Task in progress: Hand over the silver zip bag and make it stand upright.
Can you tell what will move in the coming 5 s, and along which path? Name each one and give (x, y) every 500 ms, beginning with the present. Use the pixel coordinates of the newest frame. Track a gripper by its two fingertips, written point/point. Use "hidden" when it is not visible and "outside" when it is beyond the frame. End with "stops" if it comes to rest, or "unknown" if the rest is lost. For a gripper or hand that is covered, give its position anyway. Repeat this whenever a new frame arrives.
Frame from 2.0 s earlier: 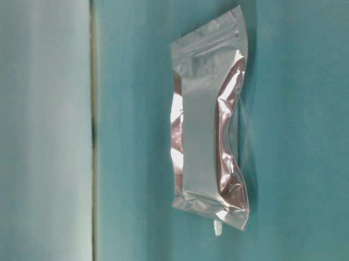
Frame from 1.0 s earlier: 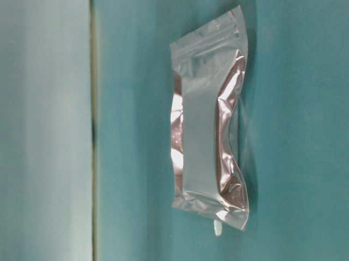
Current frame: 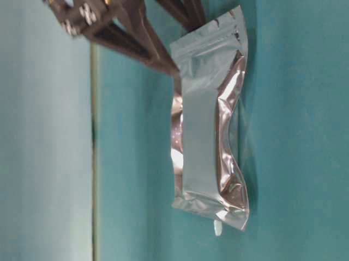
silver zip bag: (208, 124) (209, 131) (207, 132) (164, 106) (121, 80) (96, 79) (92, 91) (100, 116) (112, 127) stops
left gripper: (178, 73)/(203, 36) (186, 97)/(203, 58) (208, 74)/(207, 67) (137, 70)/(136, 66) (66, 66)/(65, 65) (32, 77)/(31, 77) (30, 95)/(29, 95) (41, 122)/(40, 122) (62, 135)/(61, 135) (64, 135)/(63, 135) (68, 133)/(67, 133)

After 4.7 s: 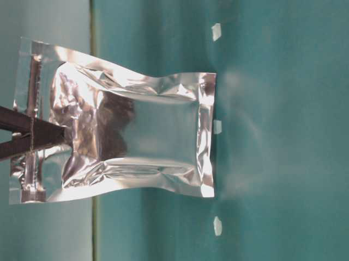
silver zip bag: (112, 127) (114, 124) (116, 122) (117, 121) (118, 120) (119, 120) (119, 119) (119, 119) (120, 119) (114, 113) (114, 113)
left gripper: (65, 135)/(64, 135) (69, 132)/(69, 132) (74, 128)/(73, 128) (77, 126)/(76, 126) (78, 126)/(77, 126) (79, 125)/(78, 125) (80, 124)/(79, 124) (80, 123)/(79, 123) (81, 125)/(80, 125) (94, 125)/(84, 129) (48, 106)/(44, 111)
right gripper: outside outside outside (160, 224)/(143, 215) (182, 157)/(161, 158) (186, 121)/(165, 127) (190, 111)/(172, 117) (188, 113)/(179, 116) stops

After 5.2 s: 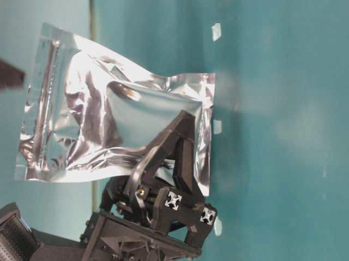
left gripper: (24, 79)/(21, 83) (7, 33)/(3, 39) outside outside outside outside outside outside outside outside outside

